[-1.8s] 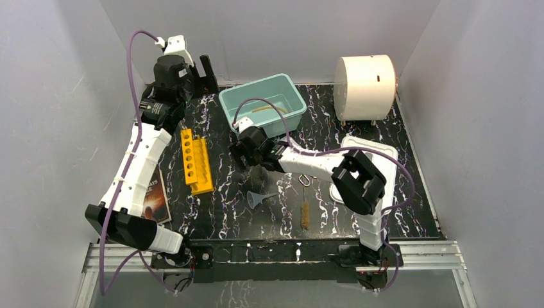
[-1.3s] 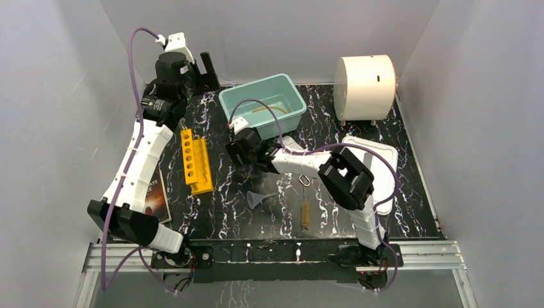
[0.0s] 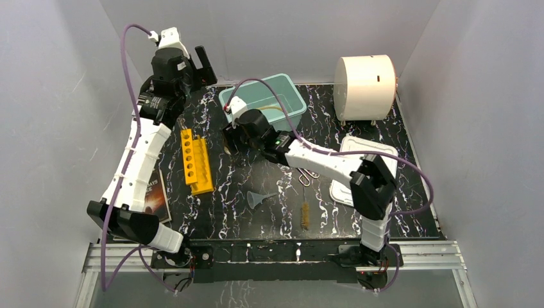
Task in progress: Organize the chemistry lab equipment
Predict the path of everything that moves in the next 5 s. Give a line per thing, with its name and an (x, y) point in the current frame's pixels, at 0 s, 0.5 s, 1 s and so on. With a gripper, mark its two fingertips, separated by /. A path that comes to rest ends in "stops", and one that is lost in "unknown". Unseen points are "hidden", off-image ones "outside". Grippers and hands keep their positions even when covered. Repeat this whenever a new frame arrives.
small clear beaker: (231, 149) (235, 137) (239, 124) stops
robot's left gripper: (183, 77)/(211, 69) (184, 63)/(210, 51) (181, 64)/(207, 51) (187, 83)/(212, 69) (191, 88)/(215, 74) (189, 89)/(214, 76) (181, 86)/(208, 75) (209, 132)/(231, 125) (213, 131)/(235, 124) (208, 123)/(232, 116) (205, 119)/(229, 112)
robot's right gripper: (225, 142)/(238, 133) (238, 106)/(252, 100) (236, 103)/(248, 98) (236, 114)/(247, 109) (235, 114)/(248, 108) (232, 105)/(247, 98) (243, 96)/(261, 89) (269, 152)/(283, 142) (271, 198)/(276, 185) (269, 201)/(271, 190) (261, 195)/(262, 186)

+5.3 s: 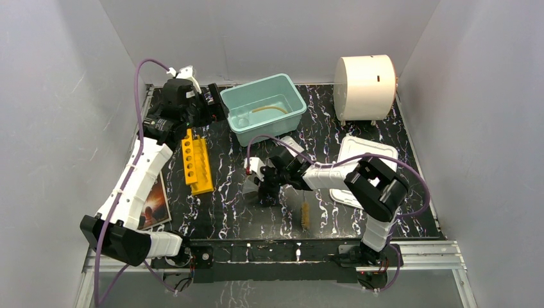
clear plastic funnel: (253, 186) (259, 148) (267, 105) (270, 88) (269, 96) (269, 103) (269, 105) stops
robot's left gripper: (202, 116)/(227, 109) (202, 113)/(227, 104) (207, 112)/(230, 102) (213, 116)/(235, 106) (212, 119)/(235, 110) (212, 120)/(235, 112) (212, 120)/(235, 112) (205, 123)/(229, 115) (208, 130)/(231, 122) (206, 124)/(229, 117) (209, 122)/(231, 114)
robot's right gripper: (259, 189)/(259, 188) (264, 153)/(264, 152) (270, 101)/(271, 100) (275, 97)/(276, 96) (275, 104)/(275, 103) (277, 108)/(278, 107) (273, 103)/(275, 98) (266, 82)/(275, 76) (296, 106)/(313, 102) (305, 165)/(321, 161) (295, 167)/(308, 161)

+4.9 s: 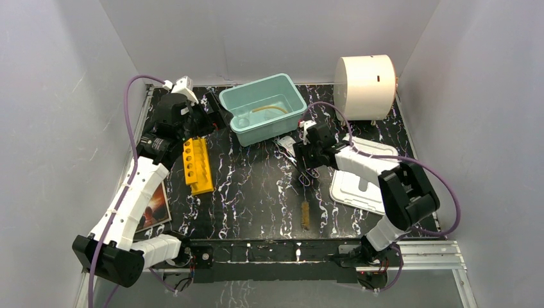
metal crucible tongs: (298, 165) (298, 165) (298, 165) (304, 164) (309, 161) (310, 153) (311, 144) (303, 134) (293, 124) (289, 121) (288, 121)
robot's left gripper: (209, 122)/(231, 114) (208, 122)/(231, 114) (208, 122)/(231, 115) (208, 122)/(231, 115) (209, 124)/(232, 116) (226, 142)/(244, 133) (248, 143)/(264, 135) (265, 132)/(279, 123) (285, 129)/(293, 123) (293, 128)/(294, 128) (289, 132)/(290, 132)
robot's right gripper: (297, 167)/(311, 162) (293, 166)/(304, 161) (295, 164)/(300, 161) (299, 162)/(302, 160) (306, 161)/(309, 158) (307, 164)/(310, 161) (315, 145)/(318, 142) (305, 139)/(308, 137) (295, 141)/(299, 140) (291, 139)/(294, 138) (289, 129)/(301, 125)

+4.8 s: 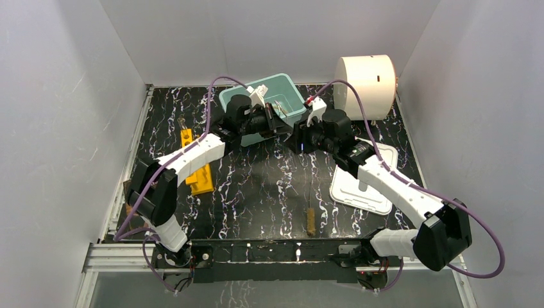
small clear beaker: hidden hidden hidden hidden hidden (242, 122) (242, 122) (242, 122) (241, 126) (240, 132) (241, 134)
metal crucible tongs: (289, 121) (287, 122) (285, 124) (283, 125) (273, 115) (263, 104) (262, 104) (263, 107) (262, 118) (262, 124) (262, 125)
robot's left gripper: (292, 130)/(293, 129) (291, 136)/(292, 136) (293, 137)/(293, 137) (291, 137)/(293, 137) (289, 133)/(289, 133) (269, 102)/(271, 103) (264, 104)/(265, 105) (267, 111)/(268, 112) (268, 130)/(269, 131) (269, 135)/(270, 136) (268, 140)/(270, 142)
robot's right gripper: (285, 142)/(295, 138) (284, 114)/(297, 110) (279, 111)/(281, 111) (282, 105)/(282, 105) (283, 99)/(291, 101) (301, 96)/(317, 98) (306, 116)/(323, 116) (305, 121)/(321, 122) (305, 122)/(321, 123) (305, 123)/(321, 124) (305, 127)/(321, 128)

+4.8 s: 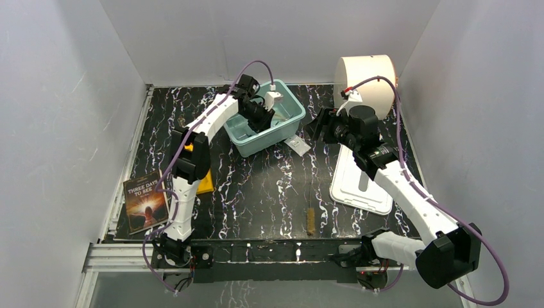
small plastic packet: (298, 145) (297, 145) (297, 145) (297, 145) (297, 145) (297, 145) (300, 153) (300, 153) (299, 138) (294, 113) (287, 107)
robot's left gripper: (269, 137)/(271, 138) (269, 137)/(271, 140) (263, 114)/(272, 121) (240, 97)/(260, 96) (235, 99)/(255, 96) (231, 100)/(252, 96) (234, 101)/(255, 98) (243, 110)/(263, 106) (261, 112)/(277, 108) (280, 116)/(287, 110) (288, 113)/(288, 113)
robot's right gripper: (305, 126)/(321, 127) (305, 127)/(321, 127) (306, 142)/(324, 140) (302, 155)/(319, 154) (302, 150)/(314, 149) (301, 148)/(311, 147) (308, 155)/(309, 155) (306, 159)/(306, 159) (310, 143)/(310, 143) (300, 117)/(300, 117) (291, 116)/(294, 116)

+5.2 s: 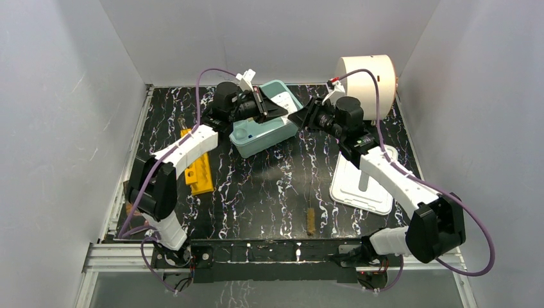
small plastic packet: (286, 106) (260, 101) (266, 108) (273, 116) stops
brown test tube brush: (310, 214) (310, 214) (310, 214) (310, 214) (310, 214) (310, 214) (310, 214) (310, 214) (301, 194) (289, 155) (265, 116)
robot's left gripper: (286, 111)/(287, 111) (262, 106)/(263, 105) (269, 118)/(270, 118) (270, 117)/(273, 116) (264, 111)/(270, 110) (247, 96)/(265, 93) (245, 103)/(263, 100) (242, 101)/(260, 98) (235, 109)/(255, 107) (234, 100)/(255, 98) (206, 91)/(232, 86)
robot's right gripper: (289, 115)/(295, 116) (296, 122)/(308, 122) (300, 124)/(313, 124) (304, 128)/(318, 128) (313, 145)/(329, 145) (305, 180)/(321, 181) (306, 201)/(315, 202) (309, 201)/(311, 201) (298, 178)/(298, 178) (291, 134)/(291, 134) (267, 98)/(267, 98)

